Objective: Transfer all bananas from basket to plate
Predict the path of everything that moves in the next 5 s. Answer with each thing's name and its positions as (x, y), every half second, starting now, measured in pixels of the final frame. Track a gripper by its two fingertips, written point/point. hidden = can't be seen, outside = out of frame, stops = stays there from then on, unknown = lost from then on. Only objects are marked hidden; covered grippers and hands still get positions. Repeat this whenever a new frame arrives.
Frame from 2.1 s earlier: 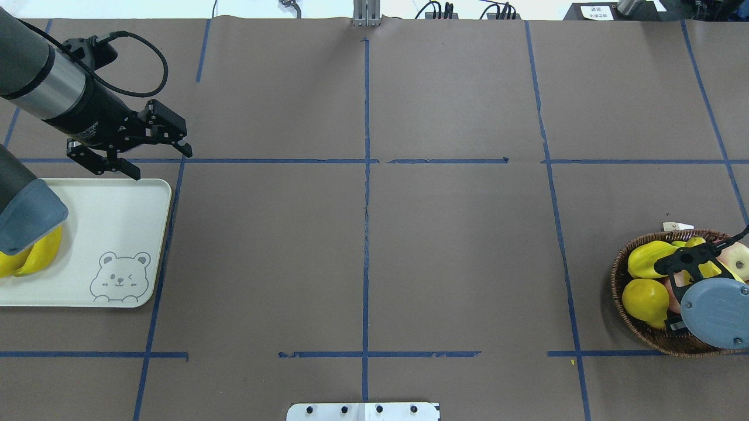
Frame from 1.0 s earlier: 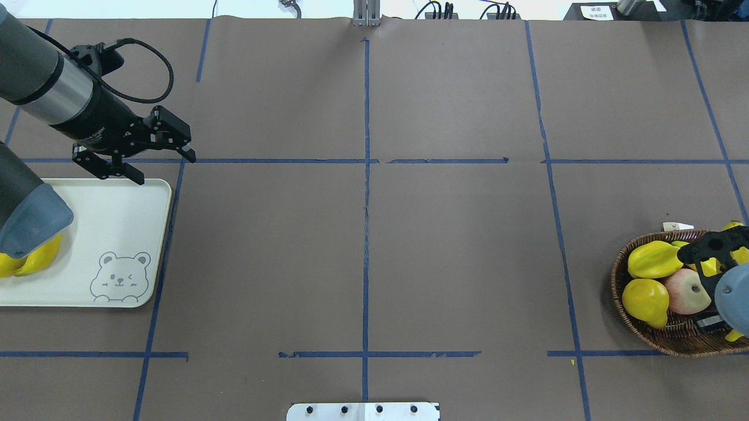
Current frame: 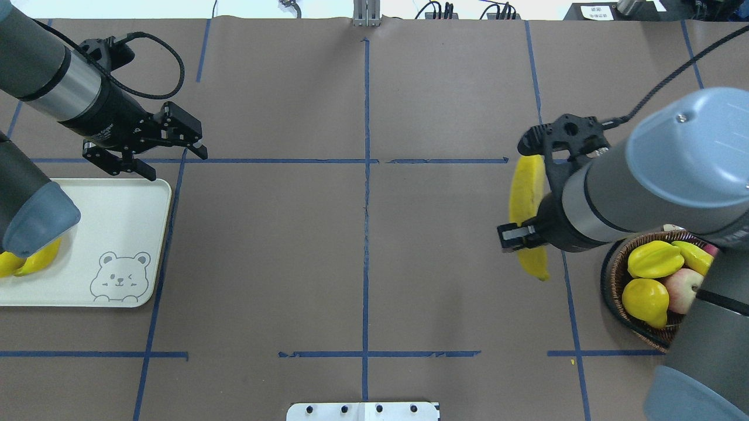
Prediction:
darker yellow banana: (528, 218) (428, 196) (377, 211) (354, 218) (338, 220) (336, 222) (336, 223) (334, 224) (332, 224) (269, 202) (177, 191)
robot's left gripper: (157, 176)/(204, 156) (170, 170)/(216, 152) (208, 158)/(246, 139) (264, 152)/(295, 124) (314, 181)/(343, 148) (326, 197)/(354, 164) (338, 214)/(364, 185) (345, 208)/(358, 193) (343, 204)/(353, 192) (280, 176)/(289, 165) (169, 171)/(178, 163)
robot's right gripper: (514, 247)/(541, 241) (402, 217)/(427, 217) (353, 234)/(377, 235) (324, 246)/(346, 247) (313, 245)/(335, 246) (311, 246)/(333, 247) (311, 246)/(334, 248) (312, 246)/(337, 247) (314, 244)/(359, 248) (377, 236)/(420, 242) (501, 211)/(543, 219)

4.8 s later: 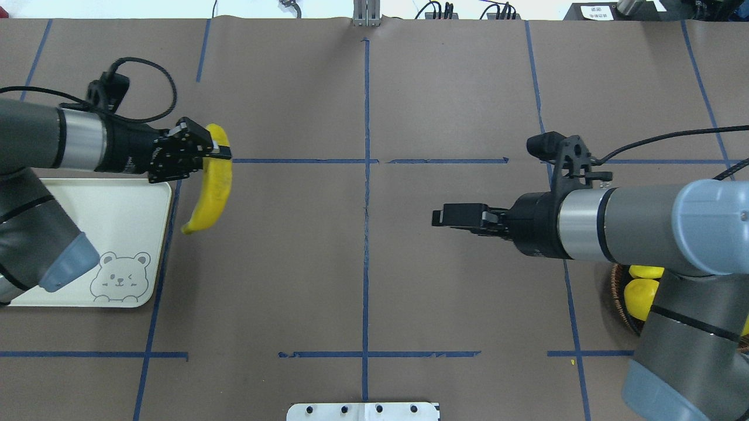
darker yellow banana: (212, 182) (137, 202) (85, 219) (86, 232) (102, 233) stops
robot's left gripper: (217, 164)/(225, 155) (125, 189)/(136, 182) (82, 206)/(94, 200) (72, 212)/(91, 204) (76, 220)/(111, 204) (101, 214)/(139, 197) (109, 209)/(148, 191) stops
robot's right gripper: (443, 217)/(485, 226) (542, 214)/(586, 219) (561, 211)/(606, 217) (568, 209)/(613, 216) (603, 216)/(650, 219) (670, 247)/(716, 244) (725, 288)/outside (730, 297)/outside (727, 301)/outside (722, 307)/outside (726, 306)/(740, 303)

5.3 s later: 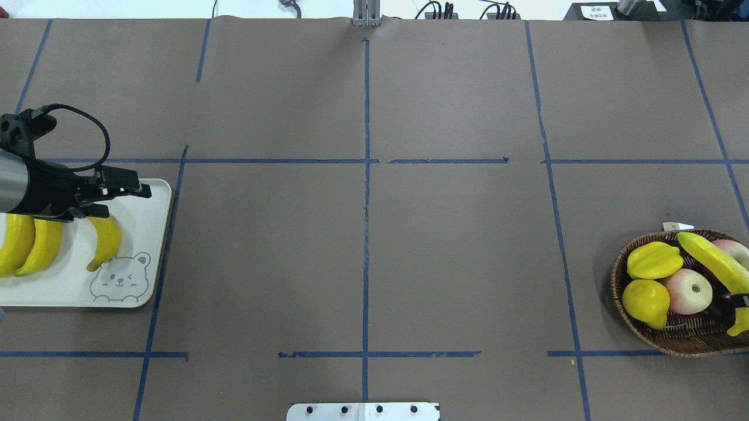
bright yellow banana: (728, 276) (738, 198) (673, 153) (557, 132) (446, 166) (387, 198) (374, 209) (369, 208) (367, 208) (365, 208) (349, 208)
robot's left gripper: (111, 210)/(150, 192) (113, 209)/(152, 192) (156, 192)/(193, 173) (236, 176)/(272, 151) (291, 166)/(327, 135) (321, 168)/(356, 138) (339, 189)/(374, 162) (356, 203)/(389, 178) (367, 199)/(385, 185) (367, 197)/(381, 187) (351, 195)/(365, 185)
robot's right gripper: (740, 291)/outside outside (677, 162)/(689, 163) (538, 147)/(552, 151) (434, 183)/(450, 186) (379, 222)/(396, 224) (365, 227)/(382, 229) (360, 228)/(378, 229) (359, 229)/(376, 230) (353, 228)/(389, 231) (366, 229)/(411, 232)

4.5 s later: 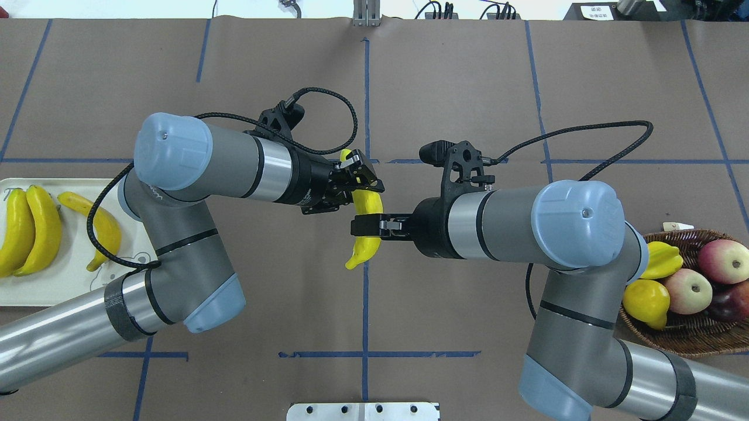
bright yellow banana: (365, 208) (349, 208) (282, 208) (193, 210) (154, 224) (135, 232) stops
robot's left gripper: (367, 197)/(381, 187) (352, 195)/(366, 185) (258, 187)/(273, 180) (173, 210)/(191, 206) (145, 220)/(162, 216) (132, 219)/(150, 215) (99, 213)/(145, 206) (42, 168)/(93, 164) outside outside outside
robot's right gripper: (353, 228)/(389, 231) (366, 229)/(411, 232) (409, 212)/(455, 217) (425, 203)/(470, 209) (424, 201)/(469, 208) (423, 200)/(469, 207) (452, 179)/(498, 187) (533, 153)/(584, 149) (683, 124)/(730, 111) outside outside

